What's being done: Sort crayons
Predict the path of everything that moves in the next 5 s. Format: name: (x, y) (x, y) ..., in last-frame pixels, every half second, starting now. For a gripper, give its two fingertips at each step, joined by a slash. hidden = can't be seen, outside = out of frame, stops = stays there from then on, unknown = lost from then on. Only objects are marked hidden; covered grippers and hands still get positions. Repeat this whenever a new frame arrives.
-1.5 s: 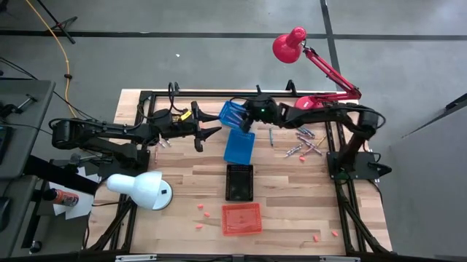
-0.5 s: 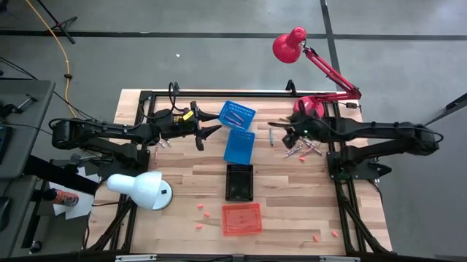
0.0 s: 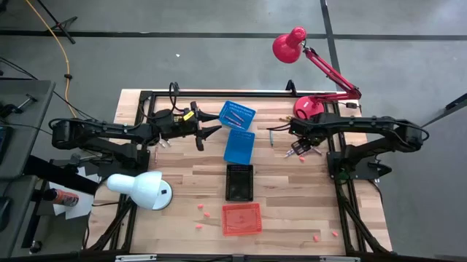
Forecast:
pink crayon: (307, 151) hidden hidden hidden hidden hidden hidden hidden hidden (262, 140) (255, 126)
gray crayon: (293, 152) (293, 152) (293, 152) (293, 152) (293, 152) (293, 152) (293, 152) hidden hidden hidden (278, 138)
robot's right gripper: (306, 145)/(313, 142) (307, 154)/(310, 148) (310, 156)/(313, 149) (312, 154)/(314, 147) (309, 151)/(308, 143) (307, 150)/(306, 143) (306, 149)/(306, 146) (308, 148)/(308, 147) (294, 143)/(294, 143) (260, 137)/(260, 137) (255, 126)/(255, 126)

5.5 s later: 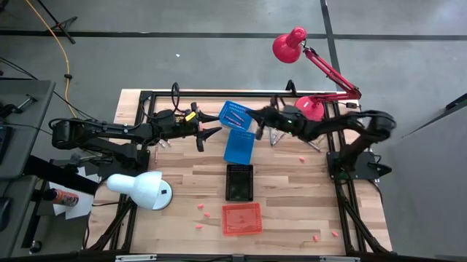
pink crayon: (246, 113) (238, 115) (237, 118) stops
robot's left gripper: (220, 119)/(222, 127) (220, 120)/(222, 129) (220, 120)/(222, 129) (220, 122)/(222, 130) (220, 119)/(222, 128) (199, 109)/(203, 116) (192, 113)/(194, 120) (193, 115)/(192, 123) (191, 117)/(189, 123) (192, 121)/(191, 124) (190, 123)/(189, 125)
robot's right gripper: (245, 112)/(245, 112) (238, 113)/(238, 113) (238, 113)/(241, 109) (242, 135)/(244, 126) (244, 143)/(245, 134) (246, 143)/(247, 133) (265, 139)/(268, 130) (265, 134)/(268, 124) stops

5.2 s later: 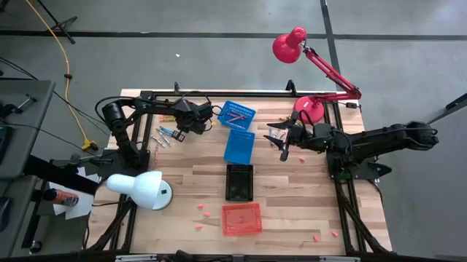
red-pink crayon: hidden hidden hidden hidden (226, 116) (229, 113) (236, 110) (237, 114) stops
robot's left gripper: (186, 123)/(185, 126) (186, 124)/(185, 125) (190, 125)/(190, 125) (214, 121)/(214, 121) (226, 116)/(226, 116) (225, 113)/(225, 113) (237, 107)/(237, 107) (238, 108)/(238, 109) (237, 114)/(239, 123) (229, 128)/(230, 138) (223, 125)/(225, 135)

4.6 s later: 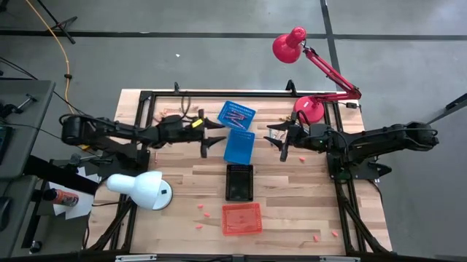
dark gray crayon: hidden hidden hidden hidden (314, 147) (314, 147) (313, 148) (312, 154) (311, 156) stops
robot's right gripper: (264, 136)/(267, 127) (264, 136)/(267, 126) (265, 137)/(267, 128) (294, 122)/(302, 119) (300, 134)/(308, 130) (303, 133)/(311, 129) (304, 136)/(311, 132) (300, 141)/(307, 135) (300, 143)/(304, 136) (299, 147)/(302, 140) (300, 144)/(300, 144)

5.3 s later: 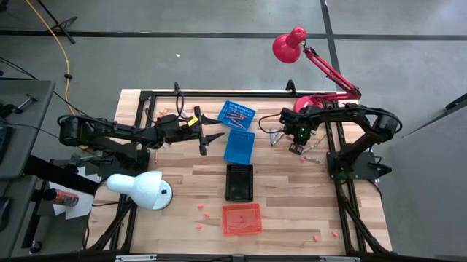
magenta crayon: hidden hidden hidden (258, 128) (247, 126) (241, 116) stops
robot's left gripper: (223, 122)/(225, 133) (221, 122)/(223, 132) (221, 121)/(223, 132) (221, 121)/(222, 131) (221, 121)/(222, 132) (221, 123)/(222, 133) (221, 122)/(222, 133) (221, 123)/(222, 133) (220, 126)/(222, 136) (216, 114)/(221, 122) (182, 113)/(187, 119)
robot's right gripper: (301, 144)/(301, 144) (301, 141)/(301, 141) (287, 139)/(287, 139) (257, 129)/(257, 129) (251, 126)/(251, 126) (241, 115)/(241, 115) (244, 113)/(244, 113) (242, 116)/(245, 111) (251, 123)/(254, 114) (256, 131)/(259, 122) (256, 131)/(259, 123)

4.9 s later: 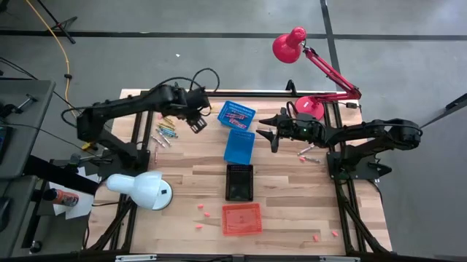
robot's left gripper: (188, 110)/(193, 116) (167, 139)/(173, 144) (158, 146)/(164, 150) (155, 146)/(162, 148) (153, 144)/(160, 145) (154, 141)/(162, 141) (156, 144)/(162, 145) (154, 144)/(161, 145) (154, 147)/(161, 149) (156, 149)/(161, 150) (166, 145)/(171, 146)

